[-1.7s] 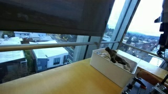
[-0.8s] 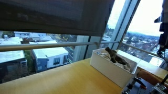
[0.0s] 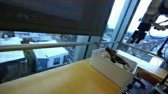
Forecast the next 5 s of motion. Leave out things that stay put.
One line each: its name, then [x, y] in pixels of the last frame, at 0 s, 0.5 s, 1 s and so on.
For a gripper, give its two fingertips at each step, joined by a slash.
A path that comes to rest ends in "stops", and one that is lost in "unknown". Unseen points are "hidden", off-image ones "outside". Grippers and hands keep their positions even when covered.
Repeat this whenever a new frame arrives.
brown plush animal: [115, 56] [115, 57] [115, 58] [114, 59] [116, 59] [121, 53] [128, 38] [132, 21] [124, 26] [110, 44] [96, 62]
cream towel: [115, 61] [115, 62] [115, 62] [115, 62] [116, 62] [118, 60] [119, 52] [113, 41] [105, 48] [96, 63] [88, 78]
pale peach cloth: hidden hidden hidden hidden hidden hidden [113, 53] [102, 49] [93, 55] [86, 68] [79, 80]
gripper: [137, 44]/[132, 44] [123, 48]/[118, 48] [117, 54]/[111, 54] [113, 63]/[108, 64] [112, 64]/[109, 64] [118, 57]/[116, 57] [123, 44]/[122, 44] [118, 28]/[117, 28] [111, 26]/[109, 25] [96, 51]/[94, 52] [93, 65]/[89, 67]

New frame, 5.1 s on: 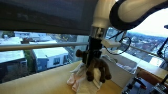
brown plush animal: [94, 65] [78, 73] [61, 82] [55, 86] stops
cream towel: [87, 80] [85, 81] [84, 81] stops
pale peach cloth: [78, 82] [82, 81] [85, 81] [87, 80] stops
red plush radish with green leaves: [111, 61] [111, 61] [111, 61] [111, 61] [110, 61] [108, 57] [106, 49] [100, 59] [88, 73] [76, 77] [72, 79]
gripper: [92, 66]/[88, 68] [93, 54]/[83, 55] [106, 48]/[99, 48] [112, 57]/[105, 57] [110, 61]/[105, 62] [107, 59]/[106, 59] [105, 46]/[104, 46] [100, 55]/[98, 55] [89, 72]/[88, 73] [76, 73]/[74, 75] [86, 58]/[79, 60]

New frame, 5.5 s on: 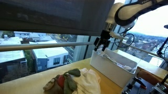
lilac checkered cloth: [121, 67] [121, 67] [120, 67] [118, 67] [117, 68] [118, 67] [120, 62] [123, 53] [124, 35] [124, 33] [121, 37]
coral pink cloth: hidden hidden hidden hidden hidden hidden [120, 67] [124, 54] [125, 38] [135, 45] [136, 57]
dark navy garment: hidden hidden hidden hidden hidden hidden hidden [112, 55] [110, 47] [98, 56] [86, 67]
small white cloth bundle: [129, 69] [129, 69] [128, 69] [127, 70] [126, 70] [126, 70] [132, 66] [135, 84] [132, 83] stops
gripper: [102, 51]/[95, 51] [117, 56]/[111, 56] [120, 65]/[114, 65] [120, 74]/[114, 76] [118, 75]/[113, 76] [116, 74]/[114, 74] [119, 67]/[117, 67] [123, 52]/[121, 52] [122, 34]/[120, 33] [119, 28]/[117, 27] [113, 41]/[111, 41]

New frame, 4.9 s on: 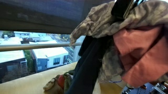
lilac checkered cloth: [123, 33] [116, 47] [96, 43] [88, 52] [90, 54] [87, 71] [92, 72] [97, 74] [99, 77] stops
coral pink cloth: [143, 54] [118, 66] [101, 76] [86, 71] [90, 62] [84, 82] [92, 76] [102, 73] [109, 74] [111, 76] [111, 76]
dark navy garment: [88, 65] [81, 71] [57, 80] [59, 78] [79, 77] [78, 82] [79, 81] [80, 80] stops
gripper: [117, 36]/[115, 35] [101, 47]/[98, 47] [81, 61]/[73, 66] [84, 47]/[80, 48] [91, 52]/[88, 52] [90, 64]/[84, 65] [105, 51]/[97, 51] [118, 45]/[112, 44] [117, 52]/[111, 51] [111, 62]/[105, 61] [104, 66]/[99, 65]

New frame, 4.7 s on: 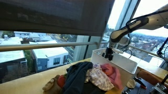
cream towel: hidden hidden hidden [108, 59] [110, 50] [108, 44] [103, 54] [97, 68] [94, 77] [93, 79] [93, 79]
gripper: [108, 64]/[103, 63] [103, 67]/[99, 66] [103, 65]/[101, 64] [109, 54]/[108, 54] [115, 36]/[115, 36] [114, 24]/[114, 24] [112, 23]/[112, 23] [105, 45]/[104, 45] [104, 47]/[102, 48] [116, 47]/[110, 48] [134, 55]/[127, 57]

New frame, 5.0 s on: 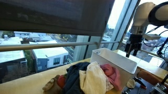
gripper: [134, 55]/[127, 57] [145, 62]/[138, 64] [141, 67]/[134, 68] [143, 67]/[137, 68] [146, 69]/[140, 70] [144, 71]/[138, 74] [140, 75]/[136, 78] [139, 75]/[135, 78] [139, 73]/[135, 75] [139, 71]/[135, 74] [142, 71]/[139, 74]

